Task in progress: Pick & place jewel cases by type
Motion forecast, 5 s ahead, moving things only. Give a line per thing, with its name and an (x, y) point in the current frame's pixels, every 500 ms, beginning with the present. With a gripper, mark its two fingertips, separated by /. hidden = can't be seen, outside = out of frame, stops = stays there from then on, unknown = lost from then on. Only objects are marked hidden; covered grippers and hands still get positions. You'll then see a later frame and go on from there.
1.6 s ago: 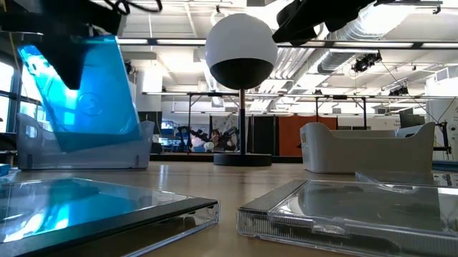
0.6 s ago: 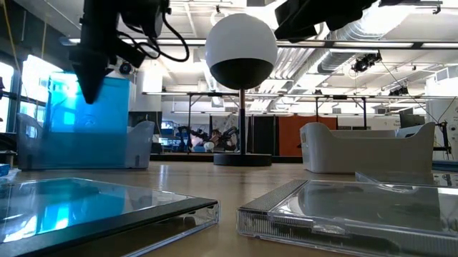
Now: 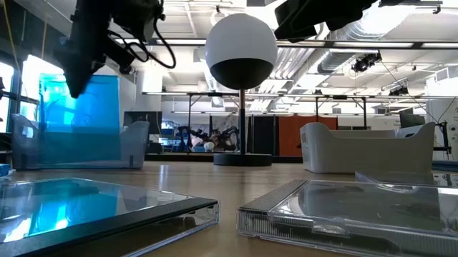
blue translucent disc case: (79, 120) (83, 122) (87, 124) (91, 125) (91, 125) (91, 125) (91, 126) (91, 126) (89, 130) (84, 141) (84, 141)
blue translucent disc case: (1, 170) (1, 170) (1, 170) (1, 170) (1, 170) (11, 170) (60, 172) (109, 173) (170, 171) (174, 171) (174, 171)
jewel case with black spine: (89, 214) (89, 214) (89, 214) (89, 214) (89, 214) (91, 214) (96, 215) (102, 217) stops
left gripper: (74, 98)/(80, 93) (65, 85)/(75, 82) (56, 71)/(69, 71) (49, 61)/(64, 63) outside outside outside (25, 168)/(47, 160) (62, 157)/(80, 150) (102, 149)/(115, 141) (128, 153)/(143, 140)
right gripper: (273, 36)/(276, 40) (277, 42)/(281, 47) (281, 48)/(285, 54) (280, 56)/(284, 63) (253, 68)/(259, 75) (229, 83)/(236, 91) (211, 114)/(217, 120) (193, 145)/(199, 149) (198, 157)/(203, 159) (216, 133)/(221, 135) (240, 149)/(244, 151)

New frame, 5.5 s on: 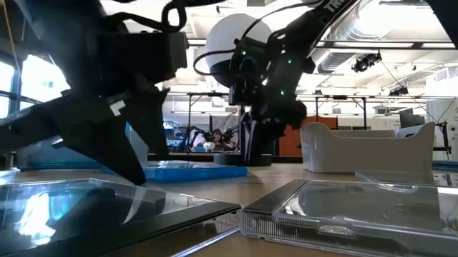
blue translucent disc case: (84, 141) (84, 141) (84, 141) (84, 141) (84, 141) (84, 141) (84, 141) (85, 141) (89, 140) (95, 140) (103, 139)
blue translucent disc case: (174, 171) (174, 171) (179, 155) (165, 137) (117, 96) (82, 15) (81, 17) (89, 84) (106, 106) (111, 125) (117, 127)
translucent plastic bin: (83, 144) (83, 144) (83, 144) (83, 144) (83, 144) (83, 144) (83, 144) (84, 144) (89, 144) (96, 144) (108, 145)
left gripper: (140, 184)/(164, 157) (160, 180)/(177, 156) (172, 177)/(180, 139) (170, 160)/(173, 141) (138, 106)/(143, 95) (98, 7)/(102, 1) (86, 15)/(89, 14) (104, 76)/(102, 71) (111, 76)/(107, 71) (101, 103)/(107, 67) (102, 104)/(110, 53)
right gripper: (243, 163)/(248, 166) (231, 168)/(237, 170) (226, 167)/(232, 169) (223, 167)/(229, 170) (221, 170)/(227, 172) (228, 171)/(234, 173) (221, 169)/(227, 171) (206, 160)/(213, 163) stops

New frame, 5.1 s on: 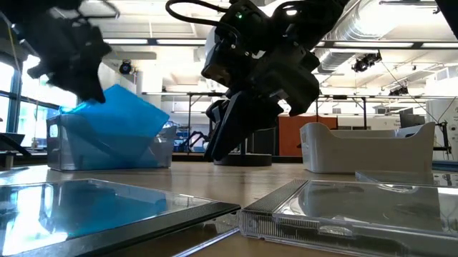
blue translucent disc case: (118, 126) (107, 134) stops
blue translucent disc case: hidden hidden hidden hidden hidden hidden (444, 191) (426, 189) (419, 188) stops
jewel case with black spine: (104, 217) (104, 217) (104, 217) (104, 217) (96, 216) (76, 213) (57, 210) (39, 209) stops
clear jewel case with ribbed spine: (365, 216) (365, 216) (365, 216) (365, 216) (353, 216) (322, 215) (291, 214) (268, 213) stops
clear jewel case: (419, 181) (419, 181) (419, 181) (419, 181) (411, 181) (394, 181) (376, 181) (345, 178) (336, 176) stops
left gripper: (103, 102)/(110, 49) (84, 97)/(77, 96) (123, 71)/(128, 62) (169, 48)/(171, 37) (175, 56)/(186, 47) (166, 52)/(196, 35) (157, 47)/(206, 23) (165, 34)/(218, 6) (250, 56)/(275, 41) (328, 105)/(334, 97) (343, 132)/(351, 124)
right gripper: (205, 159)/(213, 162) (205, 158)/(213, 161) (213, 135)/(221, 139) (318, 87)/(323, 91) (457, 82)/(457, 85) (457, 118)/(457, 120) (457, 153)/(457, 154) (428, 142)/(453, 142) (434, 128)/(454, 128) outside (457, 157)/(457, 161)

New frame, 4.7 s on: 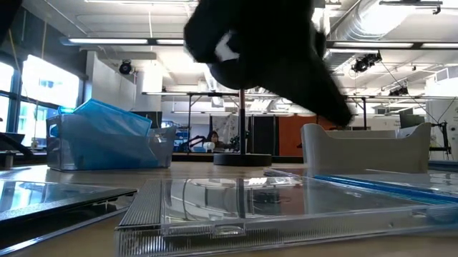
blue translucent disc case: (419, 188) (419, 188) (423, 188) (424, 188) (424, 188) (428, 188) (430, 188) (431, 188) (432, 173) (437, 143) (431, 115)
left gripper: (344, 126)/(351, 117) (343, 136)/(351, 128) (359, 142)/(363, 128) (358, 161)/(367, 136) (371, 180)/(381, 147) (354, 188)/(367, 153) (366, 191)/(394, 151) (374, 193)/(414, 151) (378, 190)/(410, 147) (391, 174)/(409, 131) (384, 142)/(391, 115)
right gripper: outside (457, 157)/(457, 161) (457, 175)/(457, 178) (457, 164)/(457, 168) (457, 166)/(457, 170) (457, 182)/(457, 186) (457, 184)/(457, 188) (457, 186)/(457, 189) (457, 184)/(457, 187) (457, 182)/(457, 186) outside

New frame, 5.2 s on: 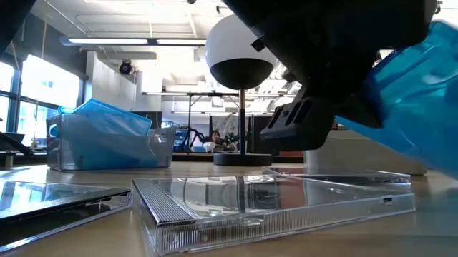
blue translucent disc case: (428, 104) (390, 111) (284, 44) (170, 65) (170, 56) (138, 81) (114, 100) (97, 116) (96, 126) (95, 133) (94, 134)
translucent plastic bin: (110, 145) (110, 145) (110, 145) (110, 145) (110, 145) (110, 145) (105, 145) (97, 144) stops
clear jewel case: (336, 176) (315, 176) (283, 173) stops
left gripper: (379, 127)/(383, 109) (318, 124)/(322, 107) (226, 44)/(230, 36) (150, 41)/(153, 36) (154, 36)/(157, 32) (122, 59)/(125, 55) (99, 76)/(103, 72) (82, 89)/(87, 85) (102, 81)/(107, 77) (153, 61)/(156, 47) (206, 119)/(216, 104)
right gripper: outside outside (457, 171)/(457, 175) (457, 168)/(457, 171) (457, 164)/(457, 168) (440, 156)/(457, 159) (426, 151)/(453, 155) (417, 149)/(445, 156) (393, 148)/(417, 156) (371, 144)/(389, 150) (355, 146)/(365, 152)

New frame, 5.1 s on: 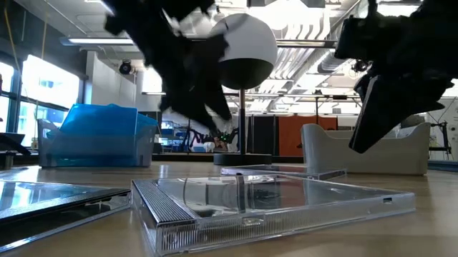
clear jewel case: (283, 173) (282, 173) (278, 173) (288, 166) (299, 160) (309, 153) (374, 179) stops
left gripper: (216, 134)/(229, 120) (232, 164)/(248, 155) (242, 169)/(260, 156) (246, 152)/(272, 143) (250, 135)/(284, 129) (253, 119)/(296, 116) (312, 99)/(327, 69) (313, 85)/(321, 60) (325, 83)/(334, 71) (374, 149)/(380, 142) (392, 170)/(398, 163)
right gripper: (351, 147)/(360, 153) (357, 181)/(364, 185) (334, 178)/(340, 182) (347, 175)/(356, 181) (359, 173)/(372, 180) (372, 170)/(389, 179) (339, 110)/(346, 116) (386, 120)/(399, 125) (387, 142)/(394, 146) (386, 152)/(391, 154) (389, 160)/(394, 162)

